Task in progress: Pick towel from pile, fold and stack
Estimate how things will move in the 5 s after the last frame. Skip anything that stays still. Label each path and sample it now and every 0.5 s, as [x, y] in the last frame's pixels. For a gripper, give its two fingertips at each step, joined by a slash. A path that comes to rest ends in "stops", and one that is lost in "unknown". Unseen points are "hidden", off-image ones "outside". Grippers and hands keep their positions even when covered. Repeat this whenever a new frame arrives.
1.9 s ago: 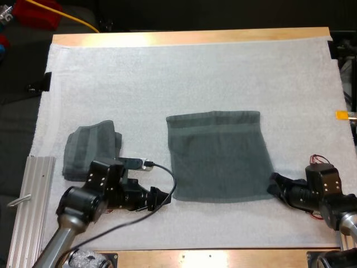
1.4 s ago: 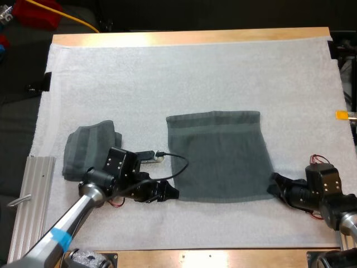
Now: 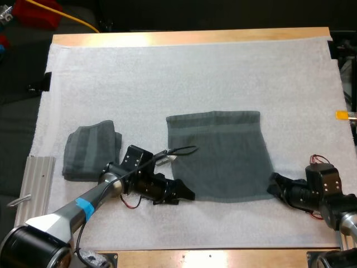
dark gray towel: [220, 157] [220, 158] [219, 158] [220, 160] [222, 174] [221, 174] [218, 163] [218, 157] [218, 154] [219, 152] [220, 151]
robot's left gripper: [183, 201]/[197, 193] [185, 199]/[195, 192] [188, 194]/[189, 194] [181, 197]/[181, 197] [182, 216]/[183, 216] [178, 210]/[179, 210] [180, 187]/[181, 187] [183, 161]/[183, 161] [181, 150]/[181, 150] [177, 144]/[177, 144] [174, 149]/[186, 138]
robot's right gripper: [272, 188]/[273, 188] [272, 188]/[273, 188] [272, 187]/[273, 188] [271, 190]/[272, 190] [274, 200]/[275, 200] [273, 198]/[274, 199] [264, 173]/[265, 173] [259, 155]/[259, 155] [260, 143]/[260, 144] [265, 137]/[265, 138] [263, 131]/[265, 137]

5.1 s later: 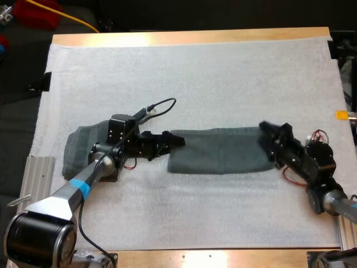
dark gray towel: [220, 151] [220, 151] [220, 151] [220, 151] [220, 151] [220, 151] [220, 151] [220, 151] [223, 151] [237, 150] [248, 149]
robot's left gripper: [176, 149]/[188, 138] [177, 145]/[188, 138] [162, 152]/[178, 149] [154, 163]/[170, 163] [148, 173]/[165, 175] [147, 179]/[164, 181] [147, 179]/[164, 182] [147, 179]/[164, 182] [147, 179]/[164, 182] [147, 179]/[164, 182] [148, 171]/[165, 174]
robot's right gripper: [262, 124]/[266, 134] [255, 126]/[261, 133] [256, 139]/[267, 143] [262, 157]/[281, 158] [278, 160]/[303, 154] [285, 147]/[307, 145] [277, 142]/[293, 144] [255, 142]/[270, 145] [245, 144]/[258, 146] [267, 145]/[268, 145] [296, 137]/[297, 137]

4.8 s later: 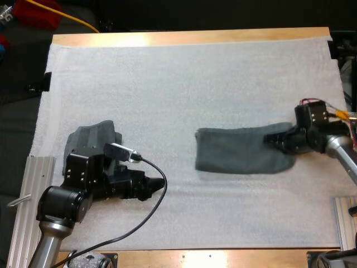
dark gray towel: [246, 150] [251, 149] [249, 150] [240, 150] [237, 151] stops
robot's left gripper: [147, 176]/[165, 179] [149, 163]/[166, 166] [149, 163]/[166, 166] [149, 166]/[166, 168] [149, 166]/[166, 168] [149, 166]/[166, 168] [149, 165]/[166, 167] [149, 165]/[166, 167] [149, 165]/[166, 167] [149, 166]/[167, 168] [182, 164]/[199, 165]
robot's right gripper: [285, 142]/[286, 142] [298, 134]/[300, 134] [264, 140]/[265, 140] [236, 144]/[237, 144] [230, 146]/[232, 146] [206, 140]/[225, 139] [203, 152]/[223, 150] [196, 165]/[215, 160] [214, 155]/[236, 145] [239, 163]/[264, 150] [247, 165]/[273, 151]

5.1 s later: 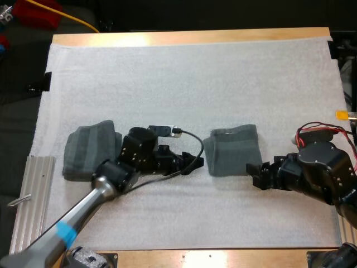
dark gray towel: [234, 151] [234, 151] [234, 151] [237, 150] [241, 148] [179, 142] [134, 132] [107, 134] [95, 143] [94, 147] [90, 150]
robot's left gripper: [187, 161]/[205, 160] [205, 154]/[221, 147] [205, 158]/[222, 149] [230, 164]/[249, 154] [239, 158]/[240, 158] [188, 146]/[189, 146] [142, 136]/[143, 136] [110, 134]/[111, 134] [93, 143]/[94, 143] [69, 152]/[87, 151] [52, 150]/[78, 148]
robot's right gripper: [248, 166]/[273, 151] [249, 171]/[274, 157] [249, 171]/[274, 157] [252, 172]/[277, 157] [252, 174]/[277, 158] [244, 175]/[266, 158] [244, 175]/[265, 158] [244, 175]/[265, 158] [244, 175]/[265, 158] [242, 178]/[263, 160] [242, 178]/[263, 160]

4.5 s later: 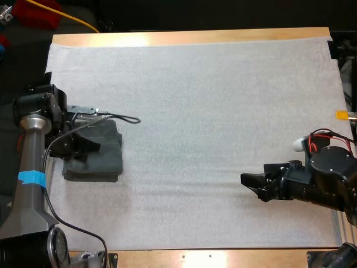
robot's left gripper: [69, 152]/[87, 151] [52, 150]/[78, 148] [74, 132]/[98, 126] [74, 122]/[97, 116] [85, 128]/[106, 121] [90, 135]/[110, 128] [80, 135]/[103, 128] [84, 157]/[106, 150] [88, 165]/[110, 158] [78, 131]/[102, 125] [81, 131]/[104, 125]
robot's right gripper: [242, 178]/[263, 160] [242, 178]/[263, 160] [242, 177]/[262, 159] [237, 168]/[258, 150] [235, 167]/[256, 149] [236, 166]/[257, 148] [236, 166]/[257, 148] [236, 166]/[257, 148] [236, 166]/[257, 148] [236, 166]/[257, 148] [248, 147]/[271, 133]

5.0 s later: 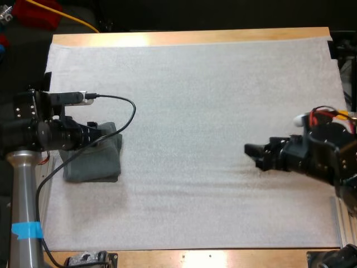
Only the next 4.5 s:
robot's left gripper: [81, 131]/[104, 125] [97, 132]/[121, 130] [74, 133]/[102, 132] [64, 151]/[94, 150] [57, 186]/[89, 186] [53, 227]/[86, 228] [57, 235]/[89, 236] [60, 206]/[92, 207] [72, 199]/[101, 200] [71, 198]/[100, 199]
robot's right gripper: [248, 147]/[271, 133] [293, 135]/[320, 129] [319, 144]/[352, 137] [327, 155]/outside [337, 179]/outside [350, 215]/outside [352, 221]/outside [347, 193]/outside [326, 190]/outside [320, 193]/[354, 189]

